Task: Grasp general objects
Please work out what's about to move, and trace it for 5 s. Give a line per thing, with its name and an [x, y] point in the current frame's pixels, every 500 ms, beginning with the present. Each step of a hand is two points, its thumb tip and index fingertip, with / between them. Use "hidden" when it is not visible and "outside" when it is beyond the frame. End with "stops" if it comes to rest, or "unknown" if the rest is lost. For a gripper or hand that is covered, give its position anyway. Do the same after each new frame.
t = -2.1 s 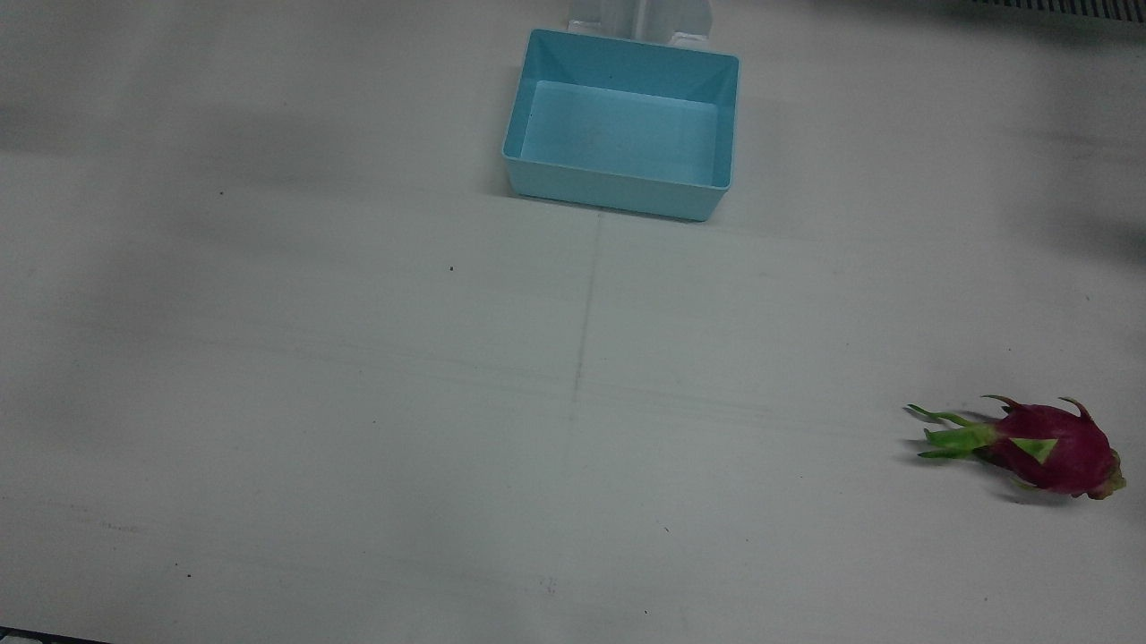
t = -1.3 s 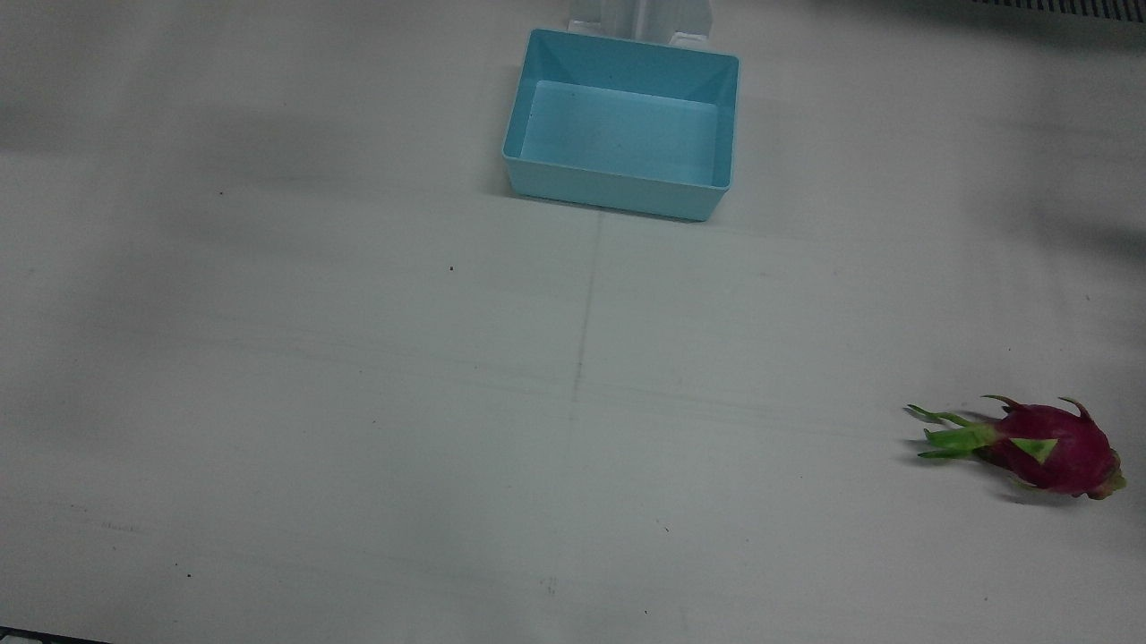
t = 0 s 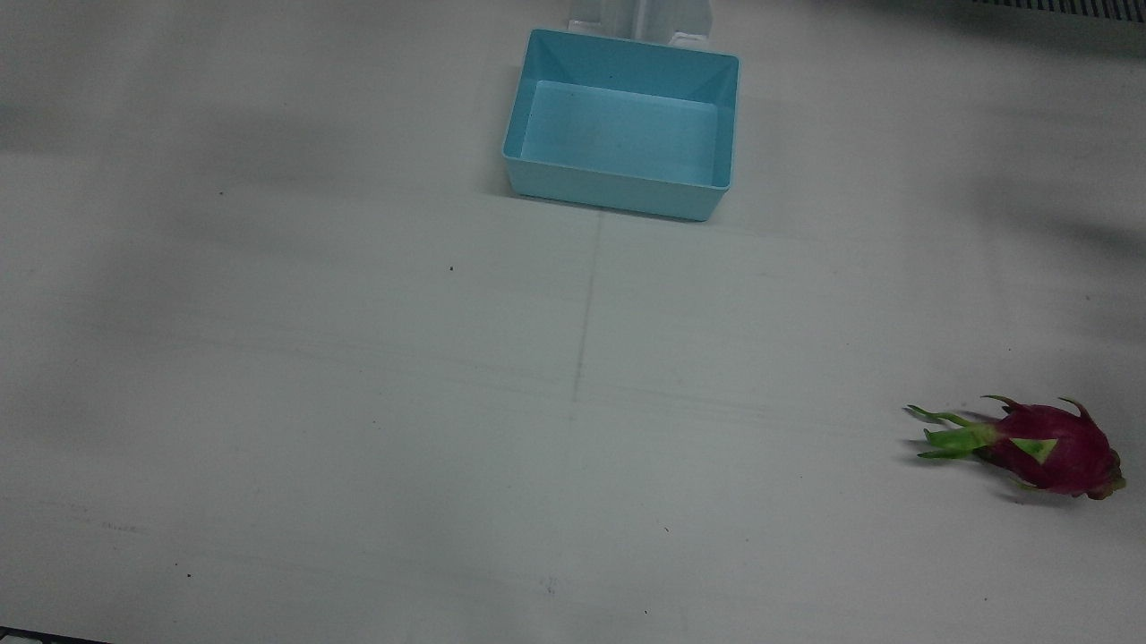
pink dragon fruit: [1033, 447] [1033, 447] [1033, 447] [1033, 447] [1033, 447] [1033, 447] [1031, 446] [1030, 446] [1025, 445] [1020, 445] [1000, 425]
white five-fingered robot hand: outside [1144, 318]/[1087, 437] [1139, 387]/[1079, 494] [1119, 400]/[1056, 504] [1097, 406]/[1033, 509] [1076, 411]/[1012, 514] [1067, 410]/[1000, 516] [1058, 408]/[988, 518] [1051, 409]/[993, 496] [1045, 409]/[1001, 469] [1027, 391]/[983, 435]

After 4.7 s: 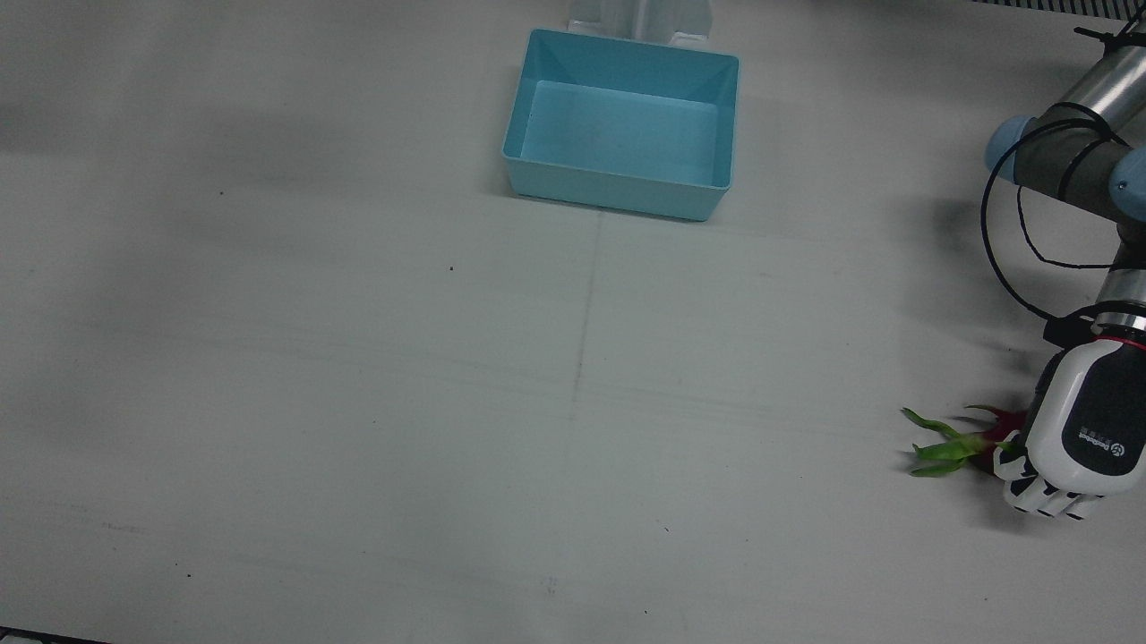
pink dragon fruit: [1017, 445] [985, 408] [952, 371] [875, 269] [779, 138] [717, 56] [709, 53] [700, 52] [678, 72] [656, 92] [636, 111]
white five-fingered robot hand: [1042, 410]/[1005, 456] [1013, 375]/[965, 417] [985, 340]/[925, 379] [910, 252]/[853, 273] [816, 140]/[765, 137] [754, 69]/[704, 47] [746, 63]/[685, 31] [743, 61]/[674, 23] [811, 106]/[752, 116] [879, 151]/[830, 208] [951, 206]/[917, 304]

